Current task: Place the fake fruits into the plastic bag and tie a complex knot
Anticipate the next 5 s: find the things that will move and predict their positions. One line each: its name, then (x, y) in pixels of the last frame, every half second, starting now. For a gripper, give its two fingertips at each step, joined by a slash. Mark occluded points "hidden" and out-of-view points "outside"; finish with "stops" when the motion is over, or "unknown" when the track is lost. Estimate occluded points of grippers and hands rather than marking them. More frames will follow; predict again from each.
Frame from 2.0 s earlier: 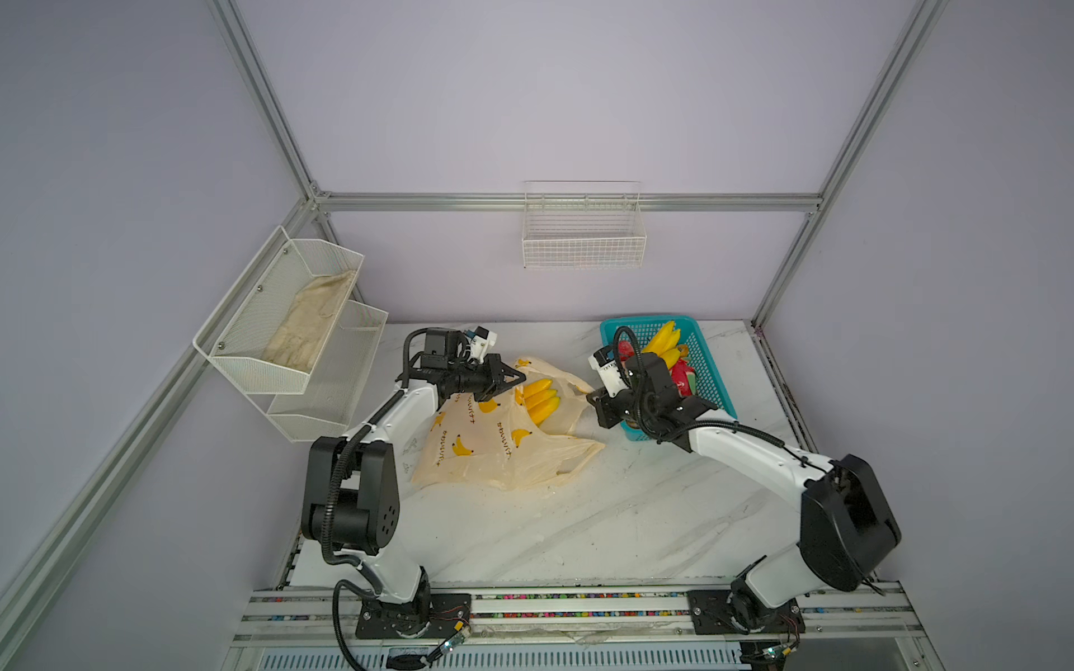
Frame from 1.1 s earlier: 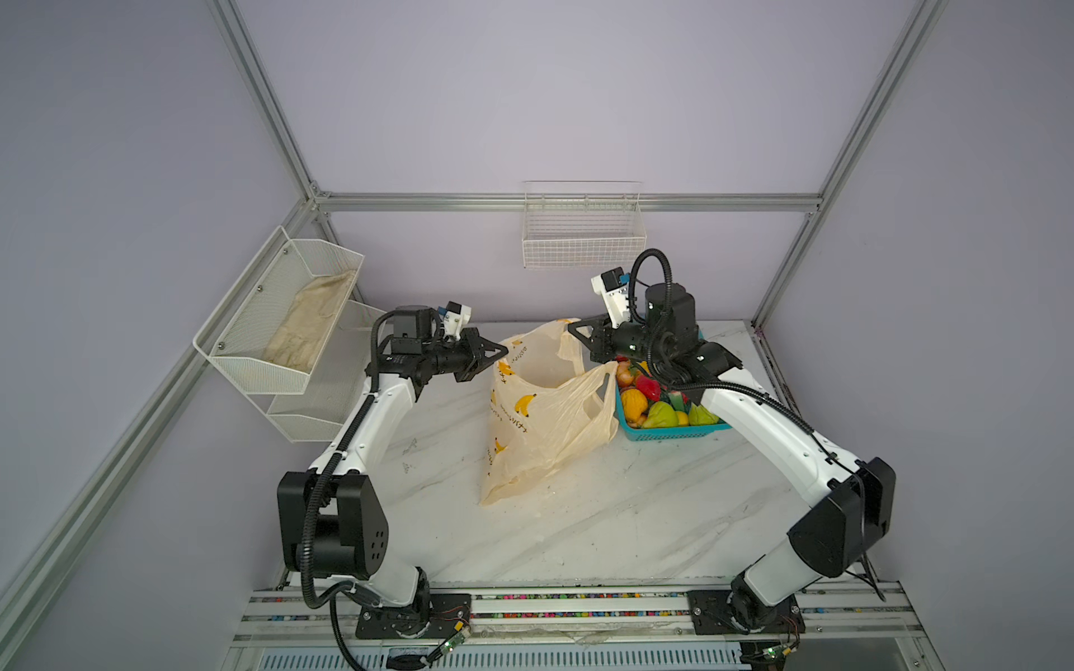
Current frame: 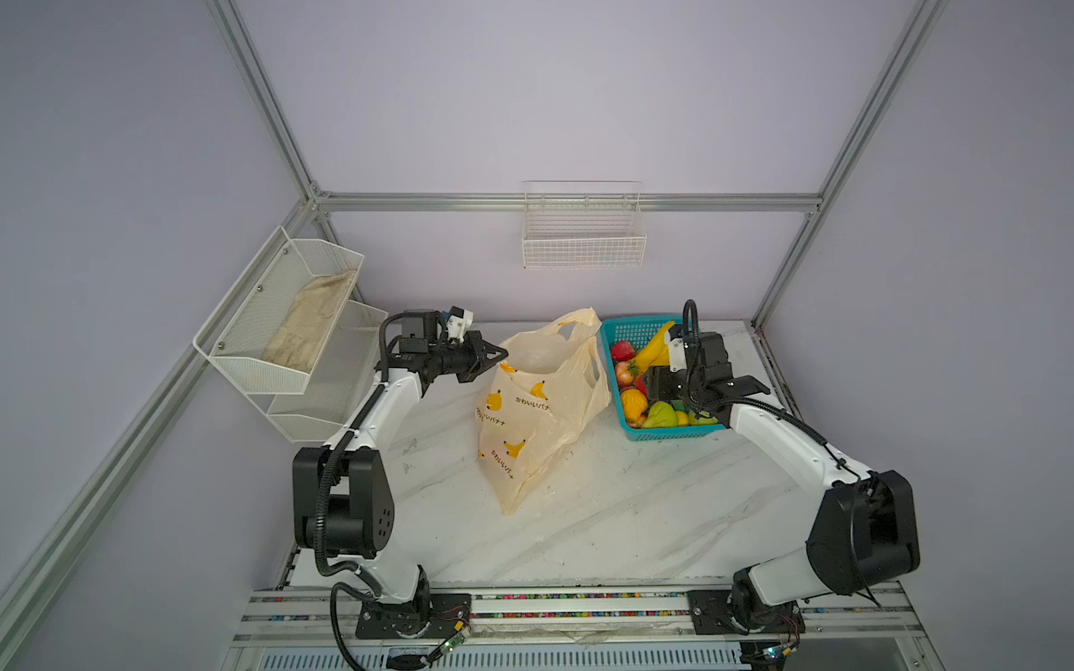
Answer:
red fake fruit: (648, 388) hidden hidden hidden (545, 354) (542, 367) hidden hidden hidden hidden hidden
robot's right gripper: (641, 378)/(666, 374) (633, 383)/(656, 379) (635, 383)/(656, 379) (643, 370)/(662, 366) (565, 344)/(580, 332) (536, 376)/(549, 367) (526, 412)/(536, 404) (523, 416)/(537, 405) (562, 377)/(578, 364) (648, 366)/(682, 363) (680, 398)/(708, 394)

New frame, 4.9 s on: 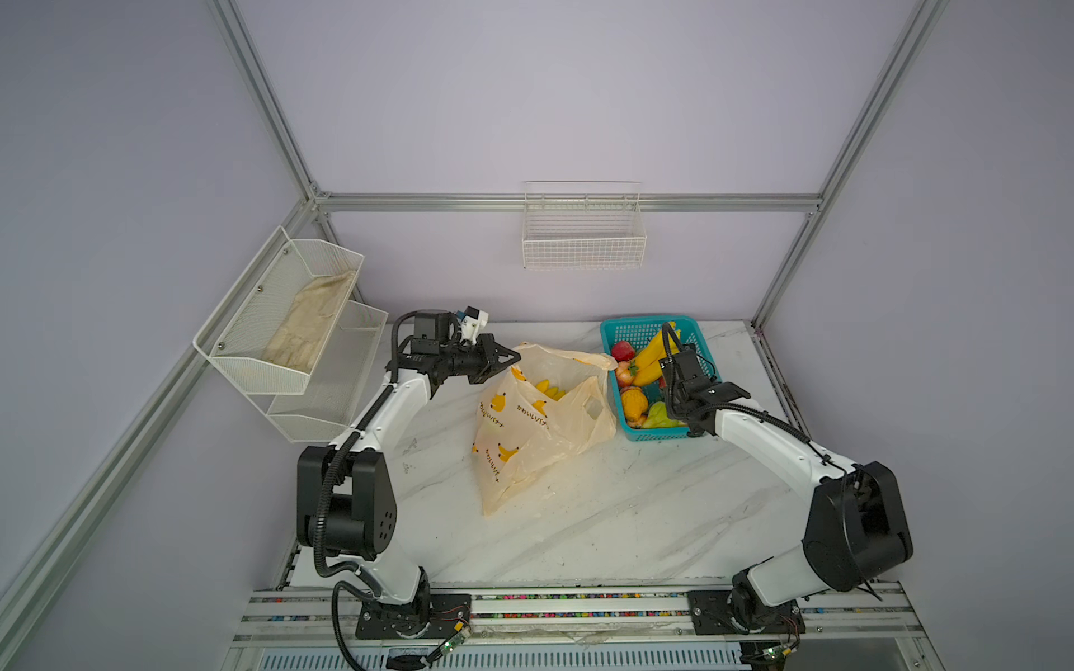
green fake pear: hidden hidden hidden (641, 347) (567, 368) (549, 387) (540, 398) hidden hidden hidden hidden
robot's right gripper: (679, 397)/(710, 393) (688, 402)/(706, 398) (697, 392)/(704, 390) (649, 335)/(655, 333) (553, 370)/(557, 367) (537, 384)/(542, 382) (519, 399)/(530, 391) (541, 381)/(556, 371) (619, 364)/(638, 356) (644, 407)/(674, 405) (648, 414)/(677, 411)

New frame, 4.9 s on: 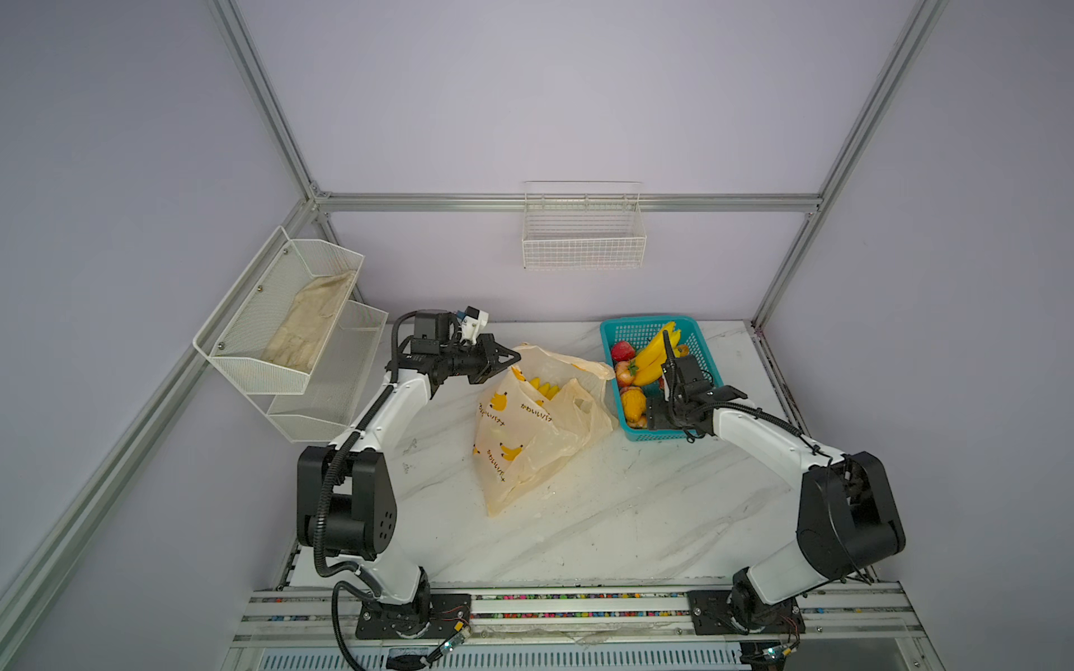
green fake pear: hidden hidden (663, 414) (663, 414) hidden hidden hidden (541, 388) (543, 398) stops
robot's right gripper: (649, 414)/(678, 411) (655, 406)/(672, 404) (669, 380)/(682, 379) (653, 403)/(687, 402) (654, 405)/(676, 405) (607, 380)/(625, 367) (542, 381)/(560, 369) (527, 409)/(547, 394) (557, 402)/(577, 376) (580, 387)/(612, 360) (584, 375)/(584, 375)

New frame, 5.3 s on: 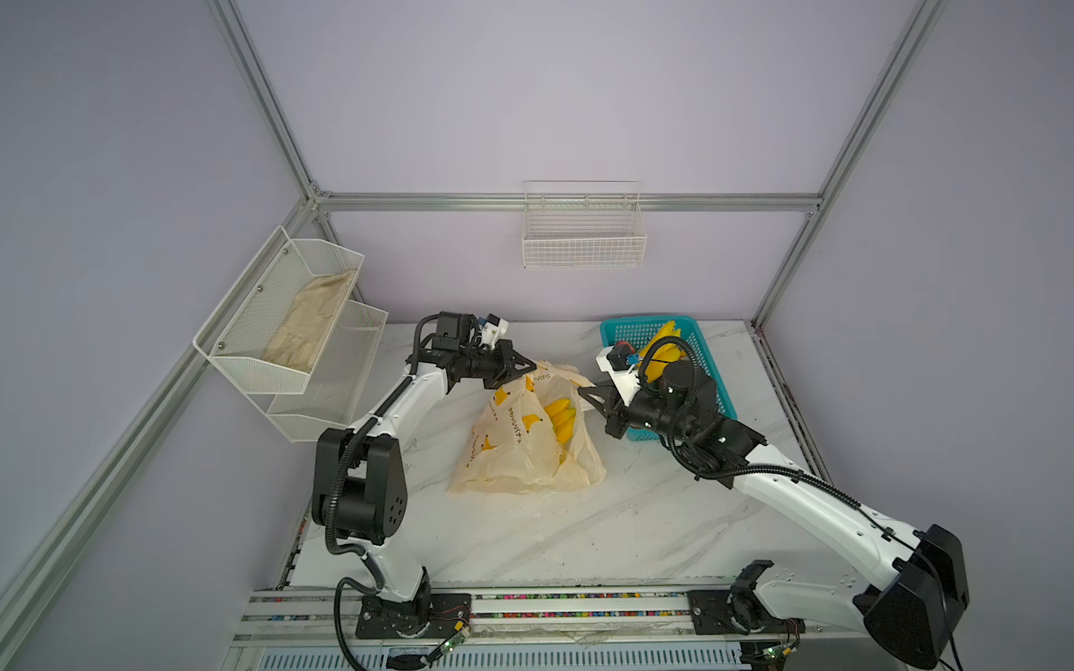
cream plastic bag with banana print: (530, 434) (535, 398) (539, 394) (540, 392) (541, 388) (544, 387) (559, 400) (572, 417) stops
yellow fake banana bunch: (561, 421) hidden hidden hidden hidden (572, 403) hidden hidden hidden hidden hidden
robot's left gripper: (533, 366)/(533, 365) (521, 326)/(534, 319) (478, 352)/(512, 354) (534, 419)/(562, 440) (527, 422)/(550, 443) (531, 428)/(531, 429) (498, 353)/(500, 353) (497, 373)/(501, 372) (486, 378)/(522, 388) (533, 324)/(564, 355) (562, 329)/(584, 359)
robot's right gripper: (577, 389)/(578, 389) (573, 390)/(573, 389) (577, 380)/(577, 380) (587, 372)/(587, 372) (595, 370)/(595, 370) (601, 370)/(601, 370) (623, 326)/(623, 326) (619, 329)/(619, 329) (610, 343)/(610, 343) (616, 346)/(616, 345) (614, 351)/(615, 350)

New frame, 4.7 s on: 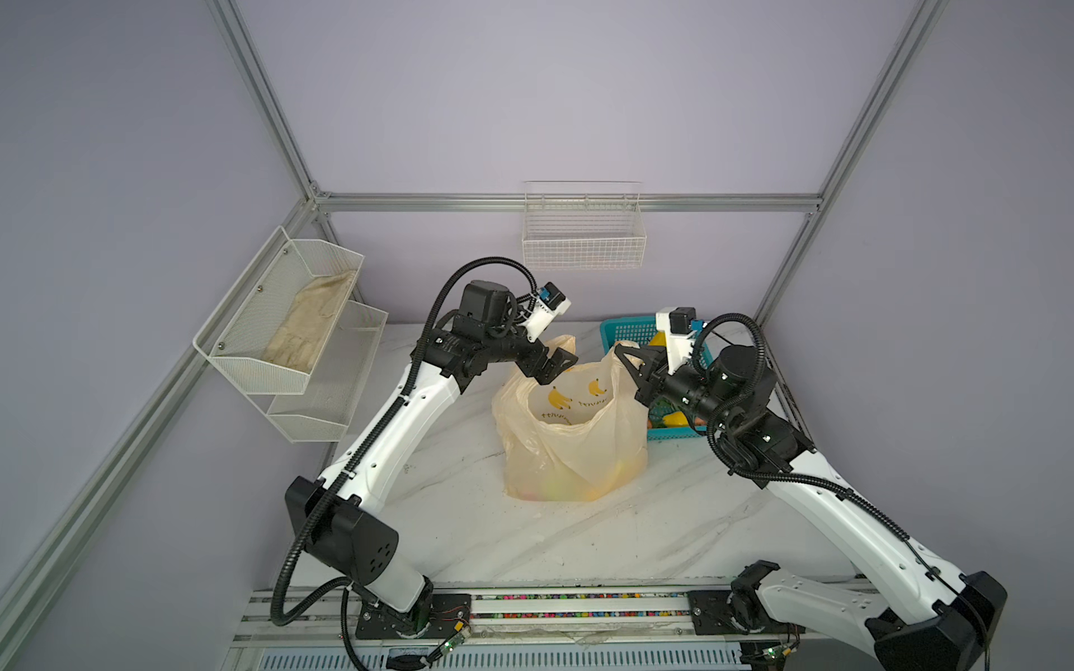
robot's left gripper: (548, 327)/(576, 359) (571, 327)/(588, 351) (584, 341)/(585, 342) (548, 311)/(549, 311) (516, 329)/(516, 329) (510, 327)/(511, 327) (512, 329)/(512, 329) (511, 329)/(512, 329) (514, 331)/(515, 331) (511, 331)/(511, 331) (502, 344)/(524, 355)
robot's right gripper: (616, 347)/(616, 347) (615, 350)/(616, 350) (619, 347)/(619, 347) (649, 342)/(650, 341) (649, 348)/(659, 345) (594, 335)/(625, 310) (529, 388)/(556, 349) (517, 403)/(541, 360) (501, 407)/(528, 366) (515, 408)/(518, 401) (524, 415)/(524, 415)

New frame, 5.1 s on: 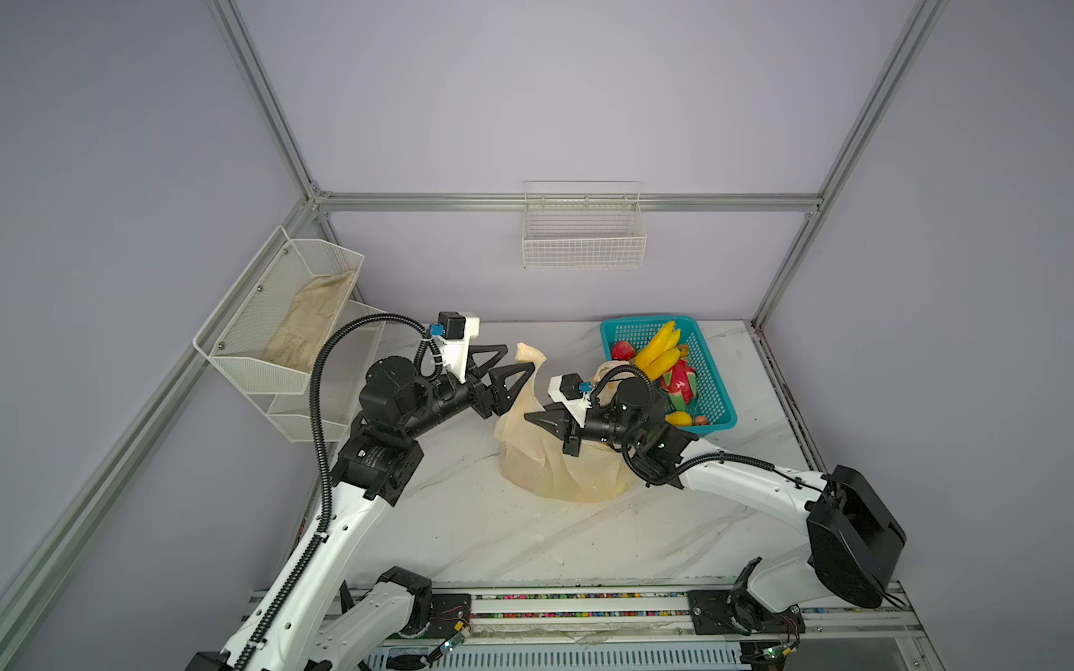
yellow fake banana bunch: hidden hidden hidden hidden (597, 424) hidden hidden hidden hidden (565, 436) (564, 436)
robot's left gripper: (507, 349)/(533, 366) (533, 366)/(548, 378) (548, 360)/(548, 360) (534, 350)/(534, 350) (534, 348)/(534, 348) (534, 349)/(534, 349) (531, 354)/(532, 354) (528, 356)/(529, 356) (522, 364)/(523, 364) stops
robot's right gripper: (525, 416)/(525, 416) (525, 423)/(525, 423) (529, 412)/(530, 409) (518, 418)/(542, 383) (496, 415)/(531, 390) (490, 396)/(524, 379) (506, 405)/(528, 393) (501, 419)/(536, 380) (514, 466)/(530, 408) (546, 480)/(554, 411) (585, 408)/(612, 361)

